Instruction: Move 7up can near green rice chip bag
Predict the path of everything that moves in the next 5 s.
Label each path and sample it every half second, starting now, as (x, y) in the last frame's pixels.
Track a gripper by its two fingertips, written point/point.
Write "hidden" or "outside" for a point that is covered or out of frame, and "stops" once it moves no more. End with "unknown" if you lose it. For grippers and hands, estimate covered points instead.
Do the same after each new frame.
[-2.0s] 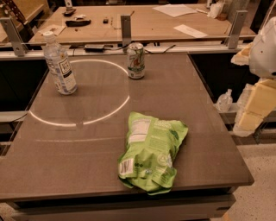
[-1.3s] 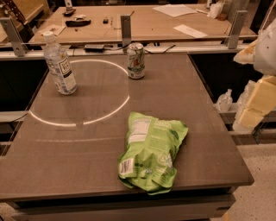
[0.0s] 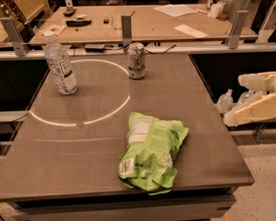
robot gripper: (227, 120)/(241, 80) (216, 114)/(232, 77) (205, 109)/(224, 74) (194, 102)/(216, 70) (186, 93)/(208, 64) (177, 84)/(200, 58) (163, 77)/(186, 55) (148, 75)/(170, 52) (137, 76)/(157, 52) (130, 78)/(147, 53) (127, 79)/(142, 53)

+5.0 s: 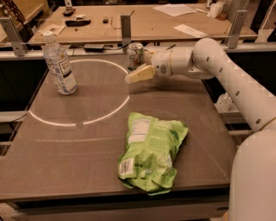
7up can: (136, 61) (136, 61) (135, 62) (137, 63) (142, 64) (157, 66) (172, 71) (179, 80) (183, 87) (185, 94) (183, 102)
robot gripper: (127, 79)/(142, 53) (127, 75)/(139, 52) (128, 69)/(135, 56) (131, 69)/(137, 57) (137, 70)/(143, 57) (152, 73)/(158, 60) (166, 79)/(172, 65) (173, 90)/(180, 73) (178, 98)/(186, 80) (181, 106)/(188, 86) (179, 113)/(187, 93)

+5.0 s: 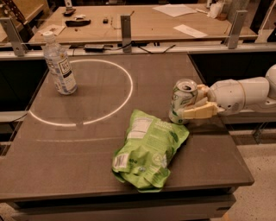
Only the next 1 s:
7up can: (183, 102) (180, 102) (178, 103)
robot gripper: (179, 113)/(187, 93) (176, 114)/(184, 94) (172, 114)/(181, 94)

